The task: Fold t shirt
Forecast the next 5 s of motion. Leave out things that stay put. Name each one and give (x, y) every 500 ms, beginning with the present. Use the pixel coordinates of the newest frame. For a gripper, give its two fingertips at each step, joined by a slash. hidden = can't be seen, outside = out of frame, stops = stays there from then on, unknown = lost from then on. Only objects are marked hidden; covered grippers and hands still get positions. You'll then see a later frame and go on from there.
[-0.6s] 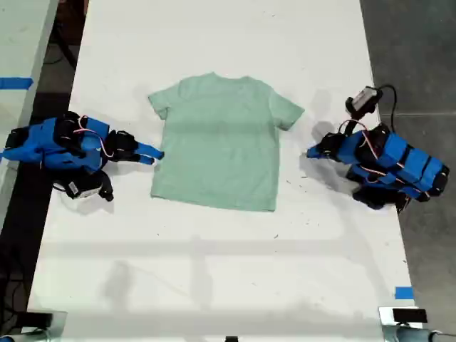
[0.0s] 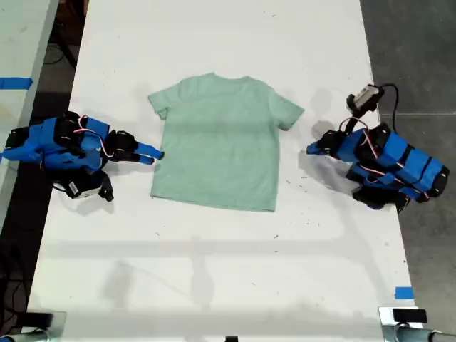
robot's right gripper: (309, 149)/(310, 149) (311, 89)/(320, 94) (306, 106)/(317, 111) (305, 109)/(307, 110) (280, 85)/(281, 85) (241, 119)/(243, 119) (260, 102)/(269, 102) (295, 136)/(297, 136) (302, 178)/(303, 178) (301, 179)/(309, 181) (301, 179)/(309, 181)

